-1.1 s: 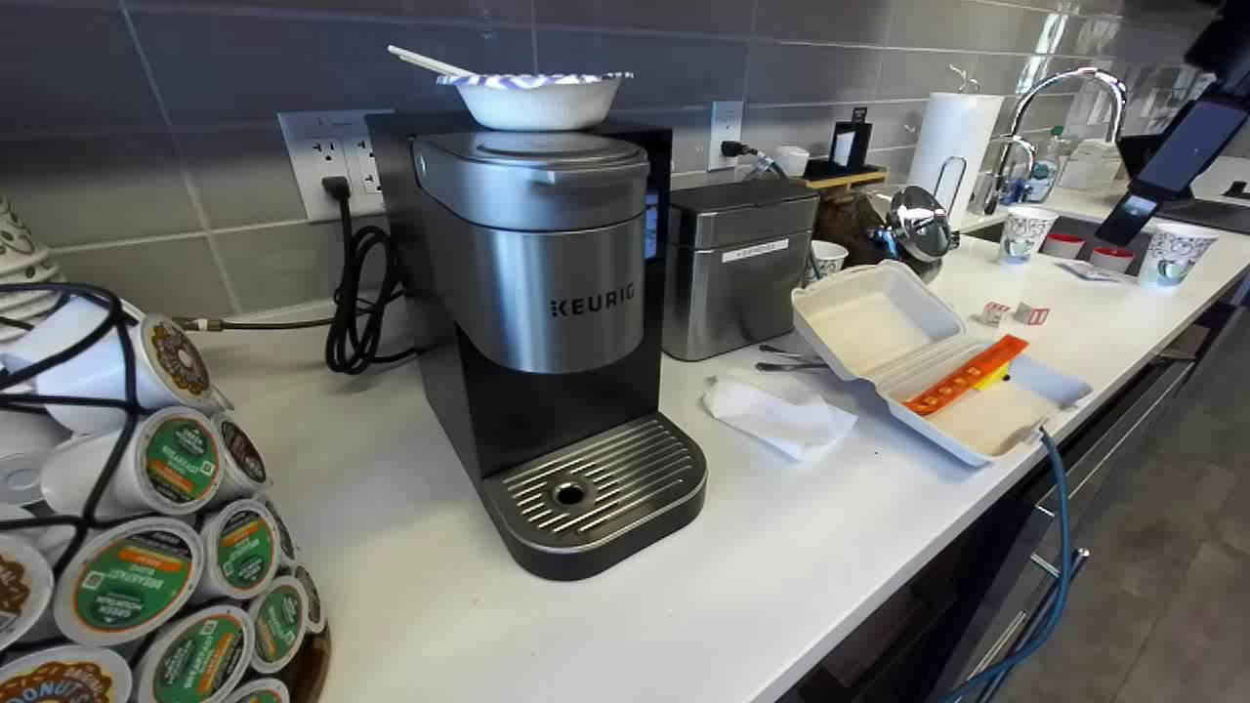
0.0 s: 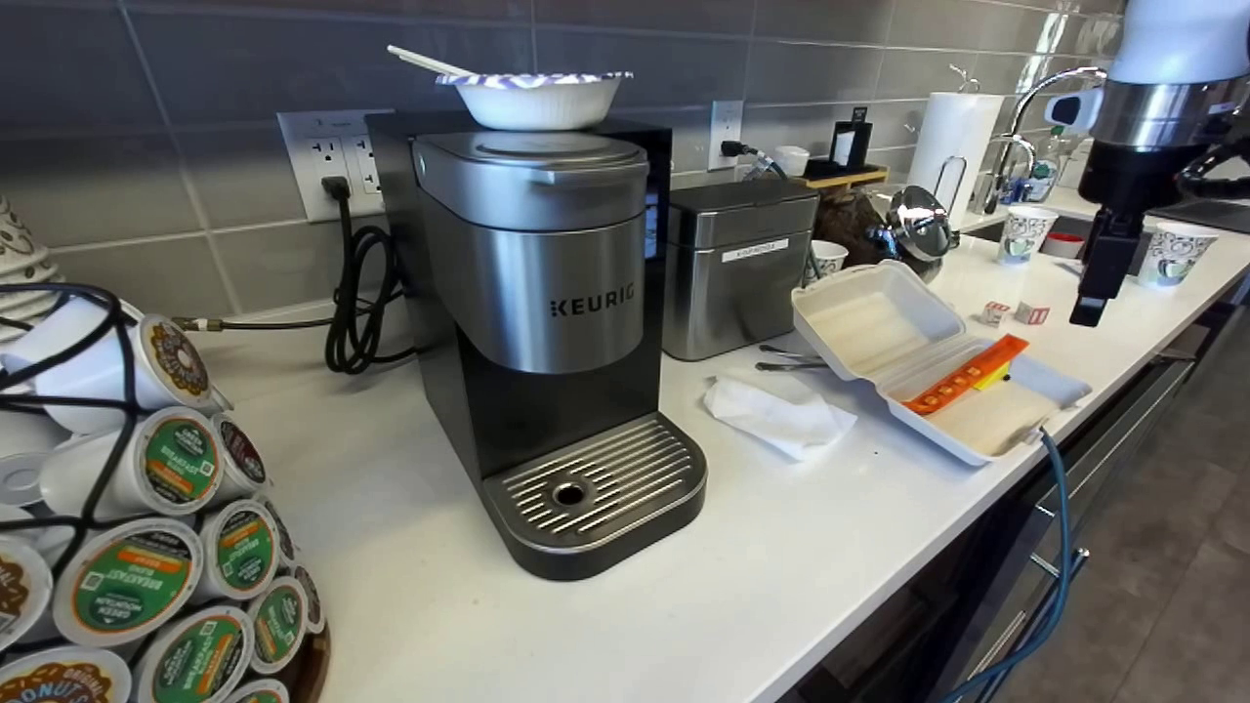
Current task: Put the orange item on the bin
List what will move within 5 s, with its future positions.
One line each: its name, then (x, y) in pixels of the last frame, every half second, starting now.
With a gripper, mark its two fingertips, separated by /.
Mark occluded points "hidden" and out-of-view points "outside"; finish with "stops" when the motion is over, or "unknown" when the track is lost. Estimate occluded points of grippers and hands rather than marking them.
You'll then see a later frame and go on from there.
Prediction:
orange flat strip: (967, 375) (967, 375) (967, 375) (967, 375) (967, 375) (967, 375) (965, 377) (956, 345) (939, 283) (898, 198) (868, 176)
gripper: (1089, 282)/(1082, 322) (1036, 282)/(1050, 327) (965, 342)/(1003, 391) (960, 360)/(1009, 408) (977, 355)/(1033, 400) (961, 359)/(1002, 391) (961, 381)/(967, 386) (963, 364)/(963, 365) (942, 286)/(942, 286) (904, 209)/(904, 210) (880, 172)/(880, 173)

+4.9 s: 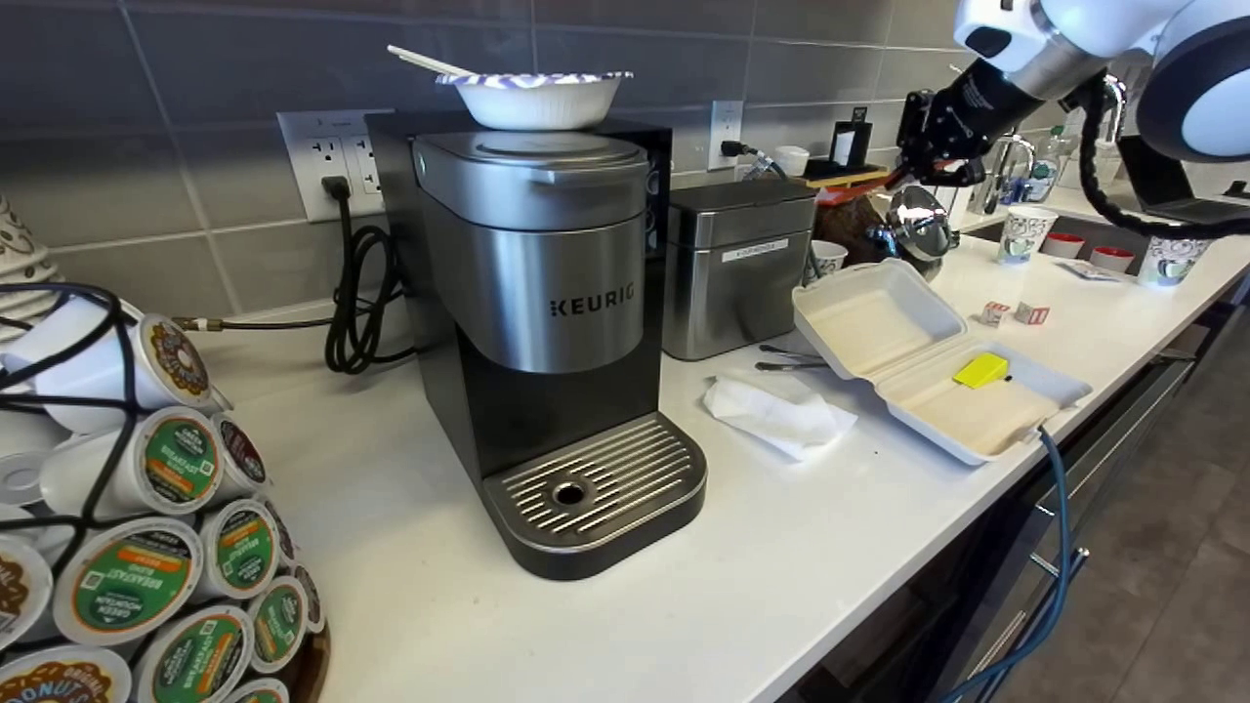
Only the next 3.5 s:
orange flat strip: (881, 178) (783, 162) (722, 145) (713, 157) (717, 180) stops
gripper: (889, 184)/(889, 184) (789, 148)/(789, 149) (711, 150)/(711, 150) (712, 159)/(712, 159) (727, 166)/(729, 169) (723, 150)/(743, 184) (759, 128)/(801, 184) (819, 110)/(856, 183)

